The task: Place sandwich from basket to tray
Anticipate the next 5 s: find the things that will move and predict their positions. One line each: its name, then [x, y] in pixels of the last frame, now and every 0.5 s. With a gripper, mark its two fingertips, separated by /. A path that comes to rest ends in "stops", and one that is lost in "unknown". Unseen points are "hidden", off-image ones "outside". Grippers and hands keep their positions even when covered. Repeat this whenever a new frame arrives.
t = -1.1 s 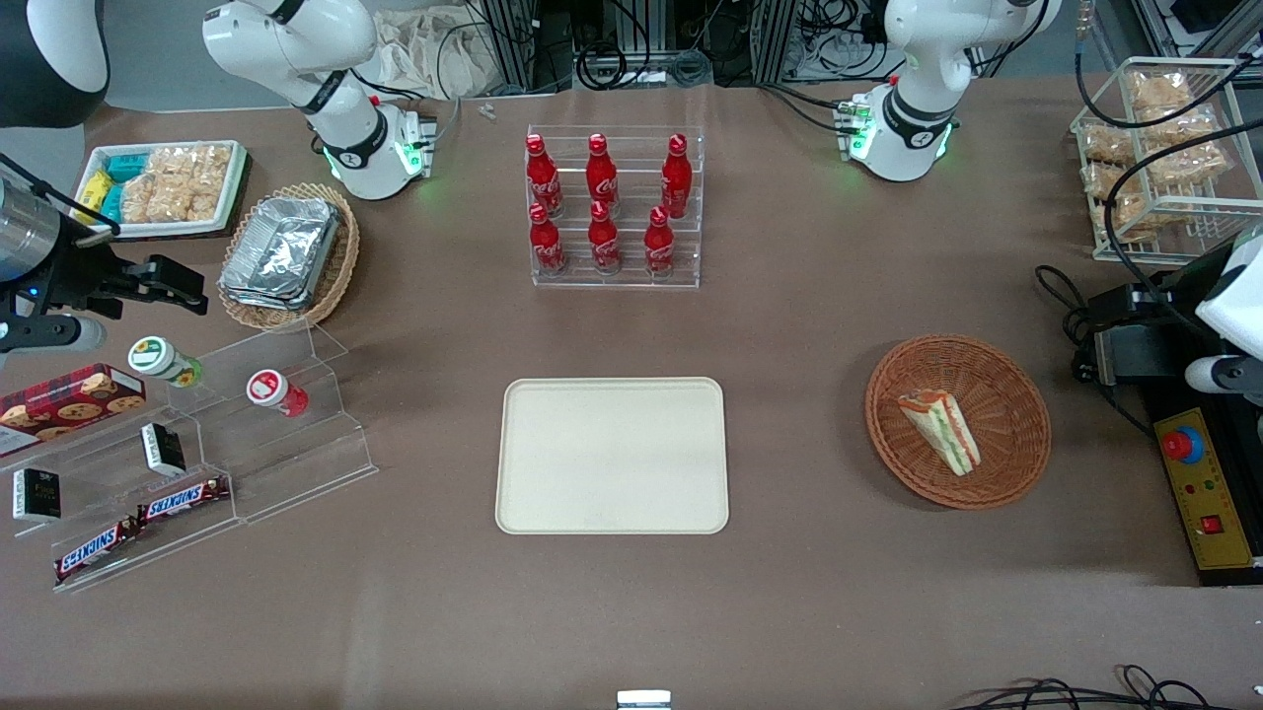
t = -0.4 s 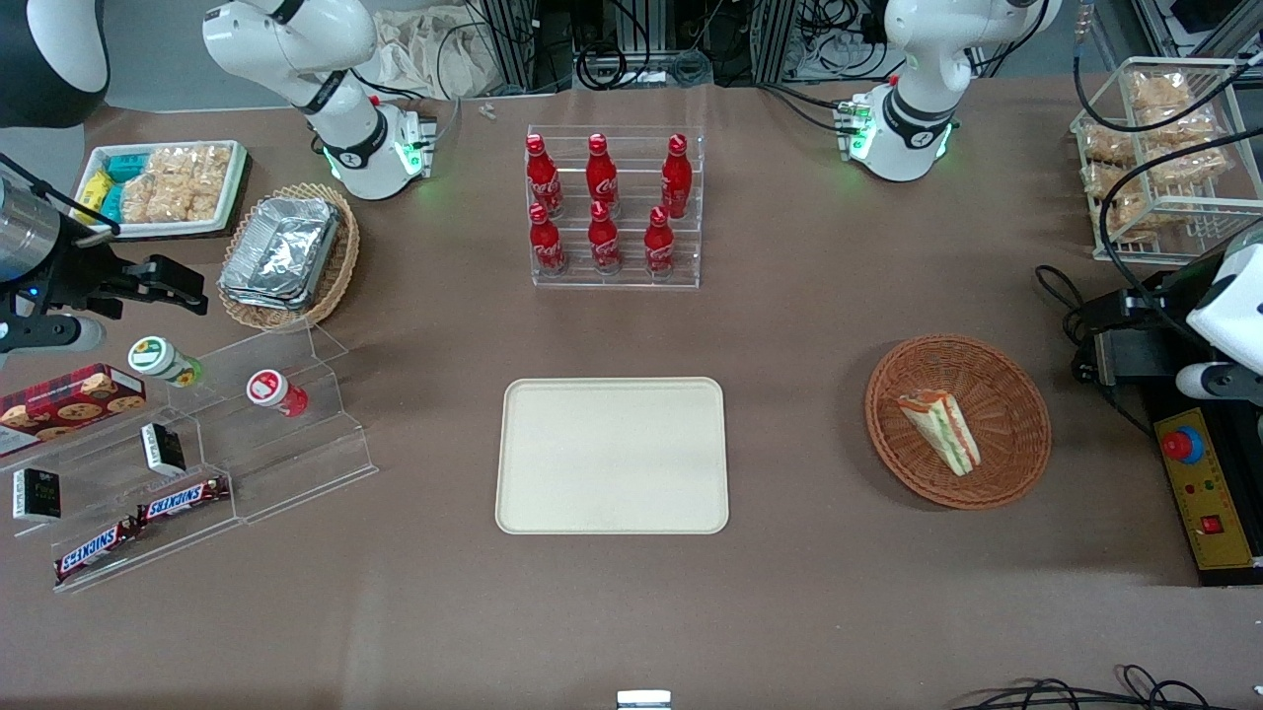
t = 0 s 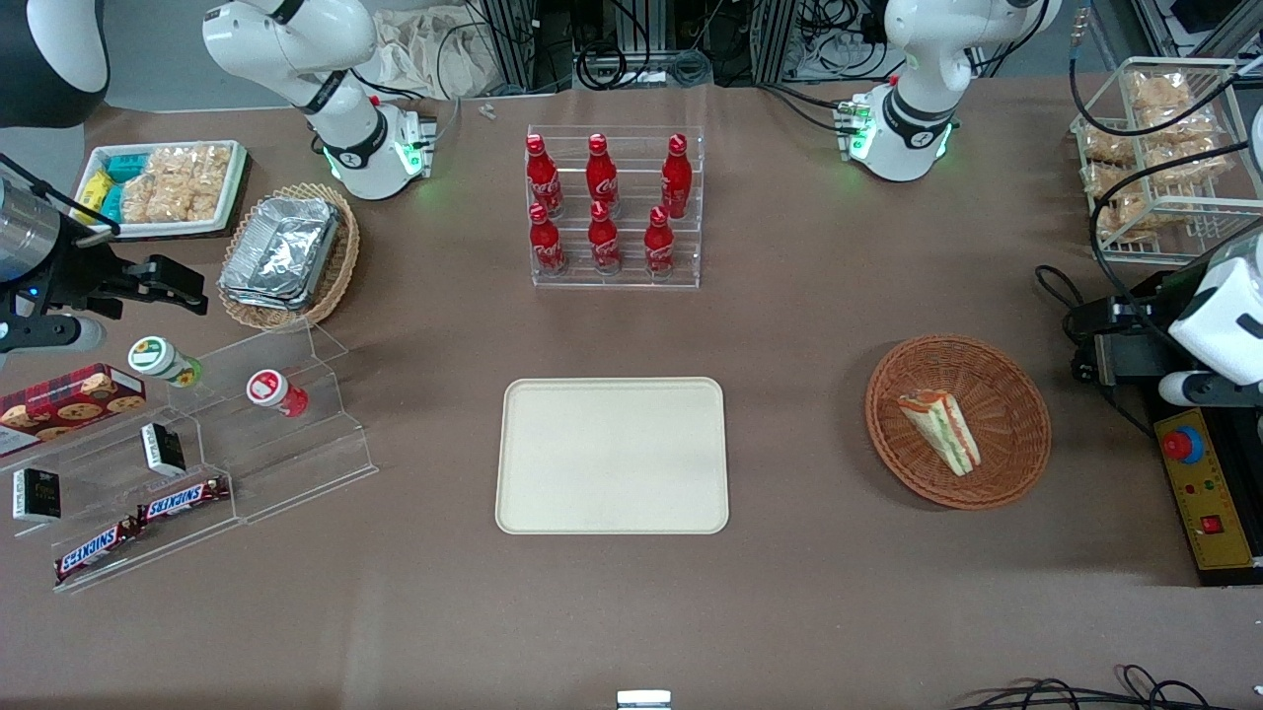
wrapped triangular sandwich: [941, 428] [941, 428] [941, 428] [941, 428] [941, 428] [952, 419] [985, 395] [919, 386] hidden hidden hidden
gripper: [1079, 342]/[1164, 340] [1009, 379]/[1079, 377] [959, 453]/[1005, 423] [947, 453]/[987, 418] [941, 448]/[976, 415] [956, 434]/[971, 419] [994, 403]/[1004, 395] [927, 396]/[940, 391] [763, 412]/[775, 414] [698, 438]/[709, 440] [699, 450]/[711, 452]

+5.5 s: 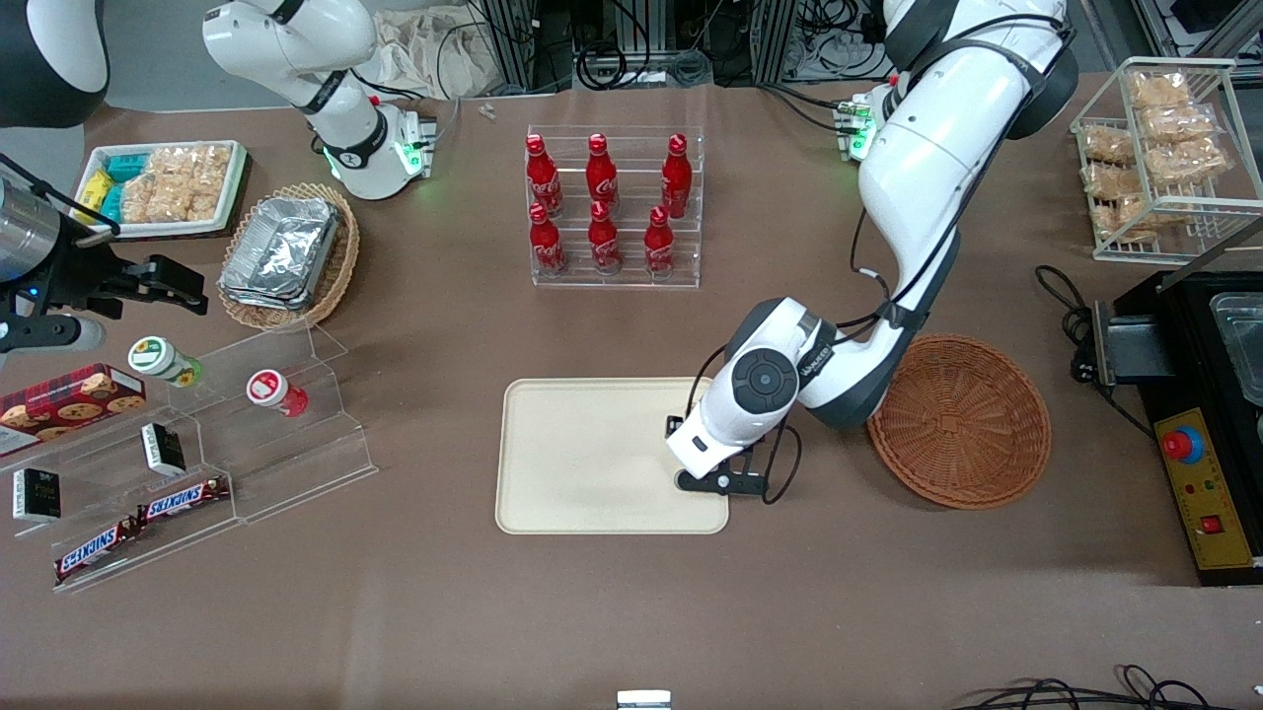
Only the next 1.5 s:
gripper: [684, 447]/[729, 450] [747, 438]/[812, 435] [938, 397]/[1017, 400] [1051, 376]/[1135, 373]

